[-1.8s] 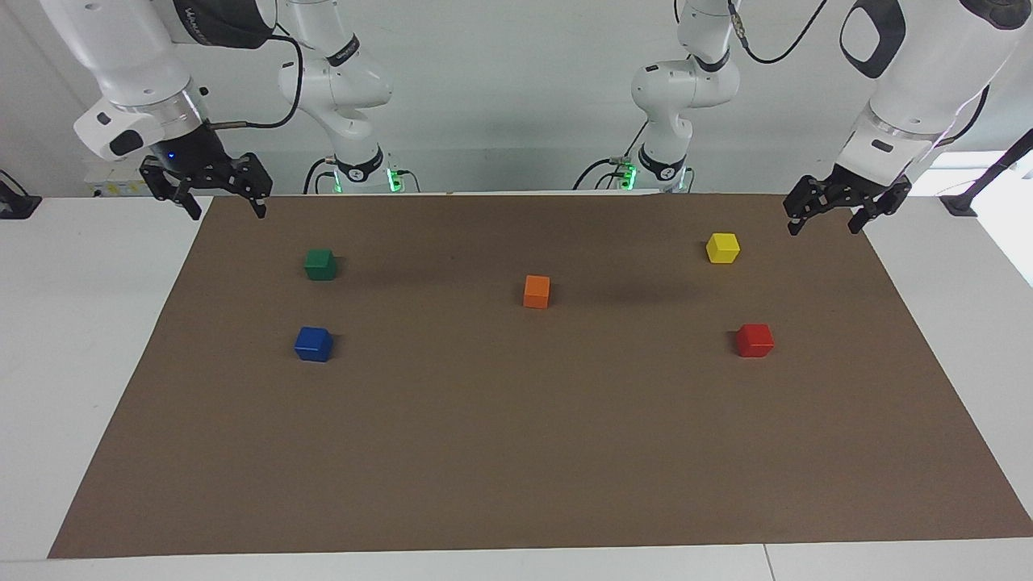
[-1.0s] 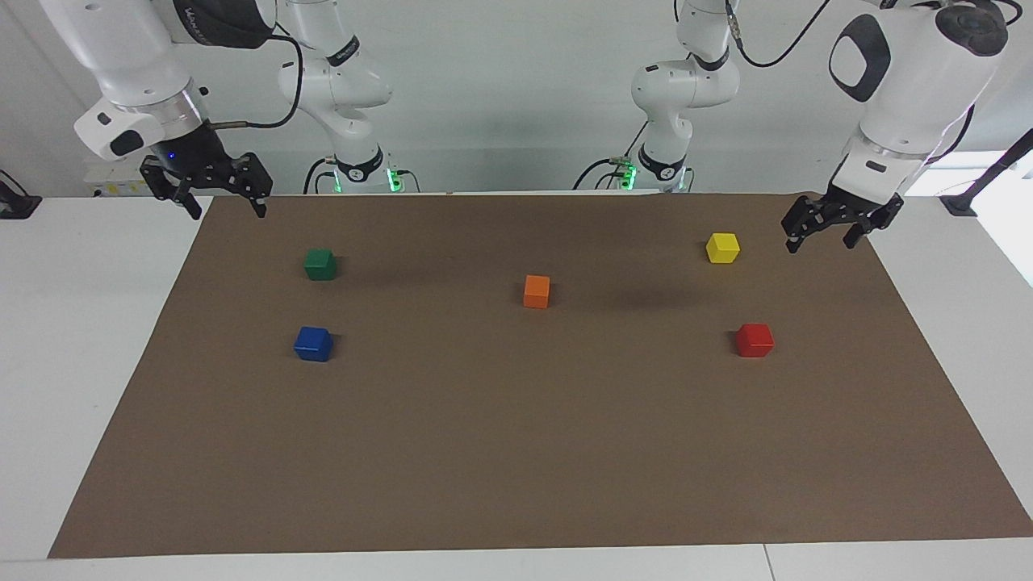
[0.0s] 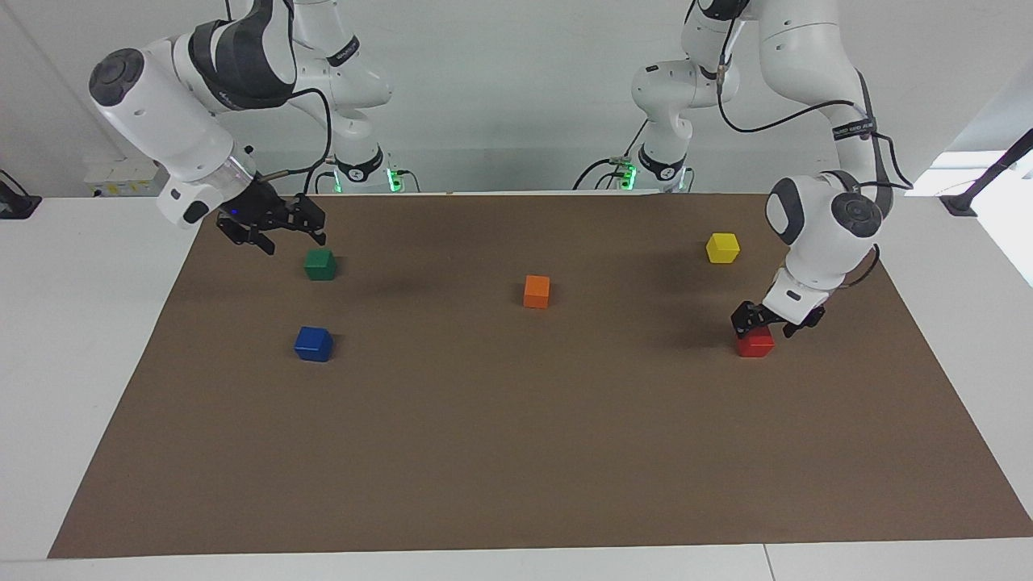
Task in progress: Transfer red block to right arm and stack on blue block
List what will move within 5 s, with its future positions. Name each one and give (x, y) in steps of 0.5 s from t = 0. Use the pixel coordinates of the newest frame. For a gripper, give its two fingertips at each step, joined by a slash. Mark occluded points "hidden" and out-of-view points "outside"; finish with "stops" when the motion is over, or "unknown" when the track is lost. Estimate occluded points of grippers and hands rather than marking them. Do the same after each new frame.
red block: (754, 341) (752, 336) (731, 292) (686, 241) (609, 214) (552, 215) (533, 213) stops
robot's left gripper: (743, 336)/(786, 334) (741, 345)/(770, 344) (747, 311)/(767, 303) (677, 246)/(687, 230) (593, 224)/(594, 201) (550, 234)/(545, 210) (529, 232)/(524, 209) (525, 231)/(520, 207) (521, 226)/(515, 203) (524, 229)/(517, 201) (611, 238)/(591, 199)
robot's right gripper: (272, 249)/(320, 240) (336, 276)/(366, 256) (382, 280)/(397, 252) (442, 271)/(440, 237) (505, 255)/(488, 223) (529, 223)/(501, 197) (532, 226)/(499, 207) (542, 220)/(508, 199) (543, 218)/(523, 205) stops

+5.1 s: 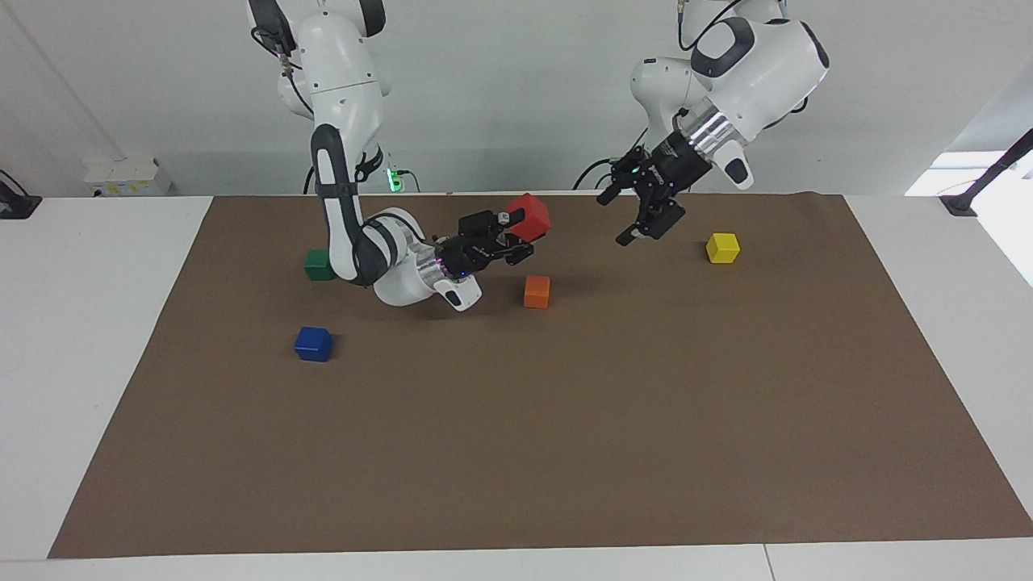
red block: (528, 216) (519, 216) (471, 203) (416, 209) (354, 230) (313, 267) (302, 300) (301, 322) (296, 333) stops
robot's left gripper: (622, 241)/(602, 203) (718, 261)/(707, 232) (745, 266)/(761, 241) (787, 239)/(835, 222) (776, 233)/(828, 219) (771, 224)/(823, 215) (773, 228)/(825, 220) stops
robot's right gripper: (544, 226)/(525, 212) (532, 232)/(523, 213) (480, 218)/(484, 195) (415, 219)/(433, 200) (345, 242)/(373, 233) (299, 272)/(329, 272) (287, 309)/(317, 311) (291, 332)/(319, 334) (283, 342)/(311, 344) stops

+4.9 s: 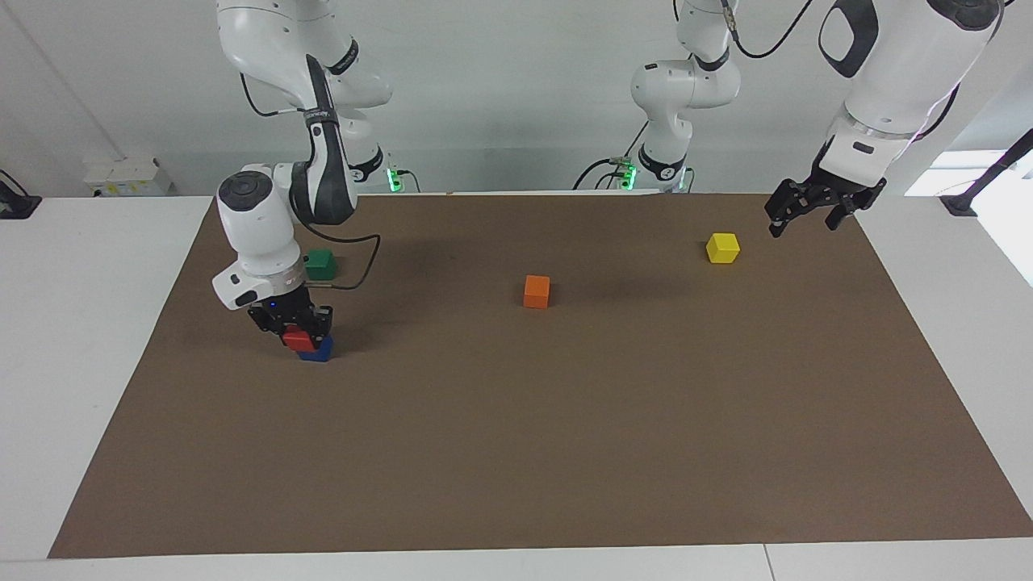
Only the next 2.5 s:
robot's right gripper: (287, 343)/(316, 346) (273, 331)/(320, 336) (250, 290)/(303, 291) (223, 226)/(282, 223) (201, 234)/(260, 233) (194, 229)/(254, 228)

